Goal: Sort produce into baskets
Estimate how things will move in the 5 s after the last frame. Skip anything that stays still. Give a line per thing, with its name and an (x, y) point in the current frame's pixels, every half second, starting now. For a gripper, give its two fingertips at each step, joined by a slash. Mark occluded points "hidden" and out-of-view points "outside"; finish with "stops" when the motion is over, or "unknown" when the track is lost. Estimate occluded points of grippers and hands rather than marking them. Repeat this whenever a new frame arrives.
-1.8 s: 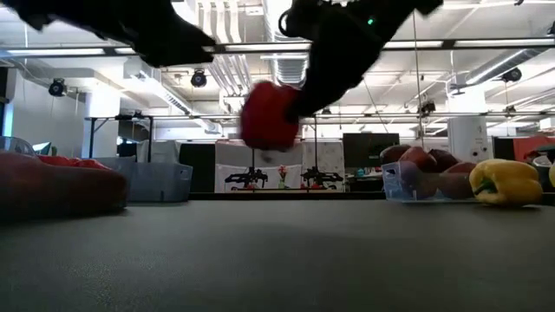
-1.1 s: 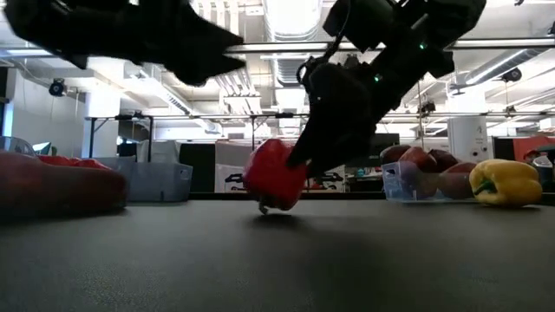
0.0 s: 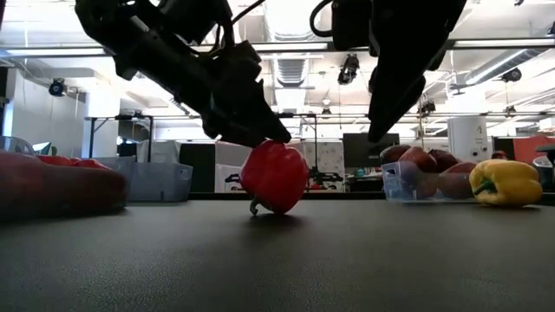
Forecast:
red bell pepper: (274, 177) (235, 140) (195, 103) (156, 66) (53, 104) (35, 140) (33, 137) (26, 140) (19, 143) (13, 146) (8, 138)
plastic basket of red peppers: (54, 184) (54, 184) (54, 184) (54, 184) (54, 184) (47, 186) (47, 186) (41, 187) (35, 187) (30, 187) (30, 187)
left gripper: (263, 146)/(290, 139) (228, 115)/(250, 107) (193, 85)/(210, 75) (158, 55)/(170, 43) (54, 106)/(80, 83) (40, 153)/(62, 130) (36, 153)/(61, 130) (25, 152)/(54, 133) (13, 150)/(47, 136) (3, 148)/(42, 139) (0, 123)/(22, 121)
right gripper: (371, 143)/(369, 119) (380, 148)/(378, 129) (388, 152)/(386, 139) (396, 157)/(395, 149) (399, 164)/(396, 156) (398, 163)/(395, 155) (398, 163)/(395, 155) (398, 164)/(395, 156) stops

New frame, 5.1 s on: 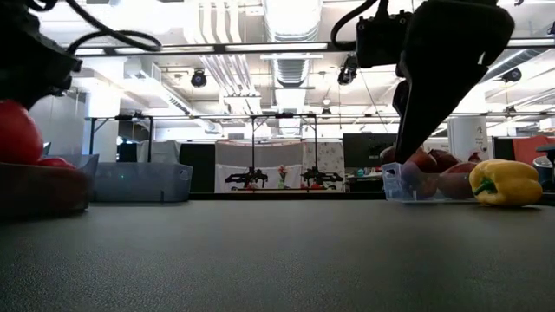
red bell pepper: (7, 136) (16, 139) (28, 139) (41, 139) stops
yellow bell pepper: hidden hidden hidden hidden hidden (553, 175) hidden hidden (329, 183) (337, 184) (343, 185)
left gripper: (0, 117)/(17, 117) (0, 100)/(29, 110) (1, 101)/(33, 104) (2, 102)/(38, 97) outside (178, 12)/(186, 13) (174, 11)/(184, 12) (181, 16)/(205, 7) (190, 23)/(233, 1) (268, 61)/(298, 41) (332, 114)/(346, 99)
right gripper: (401, 165)/(395, 160) (441, 186)/(427, 187) (421, 162)/(411, 161) (401, 138)/(395, 135) (489, 135)/(483, 131) (549, 158)/(546, 151) (553, 175)/(551, 163) (459, 178)/(465, 169) (339, 178)/(358, 175) (339, 135)/(350, 126) (376, 114)/(382, 97)

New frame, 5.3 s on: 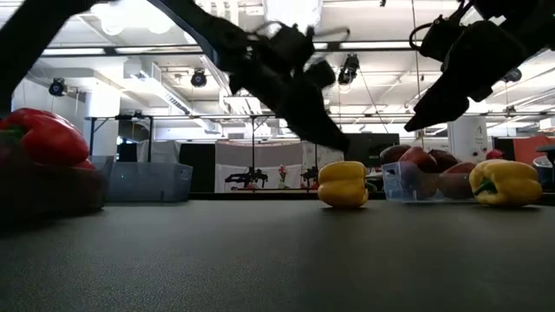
yellow bell pepper: (343, 185) (340, 183) (309, 150) (206, 123) (163, 155) (168, 181) (166, 185) stops
yellow bell pepper: (506, 183) (506, 183) (506, 183) (506, 183) (506, 183) (506, 183) (506, 183) (504, 182) (501, 179) (323, 133) (288, 181)
left gripper: (343, 152)/(349, 141) (356, 182)/(356, 168) (324, 160)/(325, 143) (216, 134)/(222, 127) (164, 160)/(180, 154) (162, 166)/(187, 163) (200, 123)/(216, 112) (243, 73)/(254, 53) (240, 69)/(251, 54) (215, 14)/(225, 17) (234, 58)/(235, 40)
right gripper: (405, 129)/(415, 109) (399, 116)/(406, 95) (400, 112)/(407, 91) (400, 123)/(401, 111) (407, 122)/(405, 111) (449, 118)/(442, 115) (497, 137)/(478, 133) (513, 168)/(485, 157) (523, 181)/(491, 170) (325, 138)/(334, 127) (293, 184)/(303, 175)

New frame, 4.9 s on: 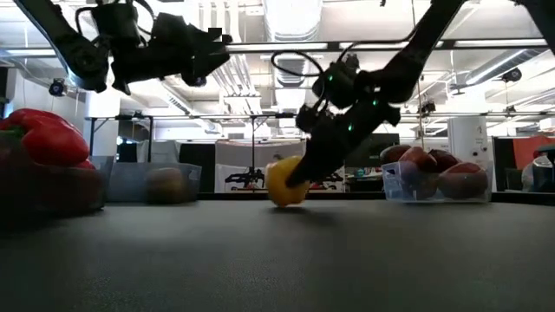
yellow bell pepper: (288, 181) (289, 183) (289, 183) (290, 183) (277, 170) (200, 128) (141, 160) (137, 181) (136, 185) stops
left gripper: (230, 57)/(232, 39) (250, 62)/(247, 45) (273, 120)/(269, 109) (292, 167)/(289, 161) (283, 179)/(280, 167) (199, 137)/(210, 124) (127, 163)/(152, 162) (125, 163)/(149, 162) (139, 134)/(150, 127) (157, 99)/(153, 84) (174, 63)/(155, 41)
right gripper: (288, 185)/(302, 176) (313, 180)/(310, 171) (335, 71)/(329, 96) (347, 19)/(339, 58) (348, 30)/(341, 67) (361, 61)/(355, 84) (356, 112)/(362, 87) (372, 101)/(376, 68) (373, 85)/(373, 65) (370, 67)/(367, 66) (368, 49)/(360, 68)

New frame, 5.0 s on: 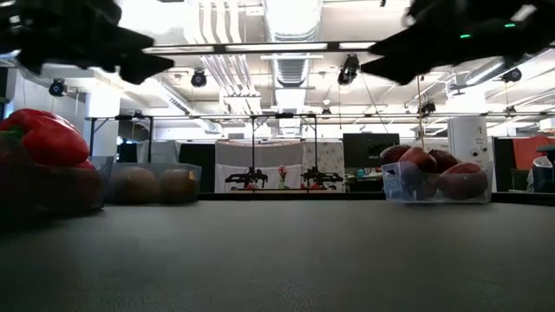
left gripper: (174, 63)/(155, 41) (158, 69)/(150, 61) (149, 74)/(147, 70) stops
right gripper: (368, 49)/(360, 68) (422, 48)/(420, 57) (441, 58)/(442, 63) (437, 72)/(439, 76) stops

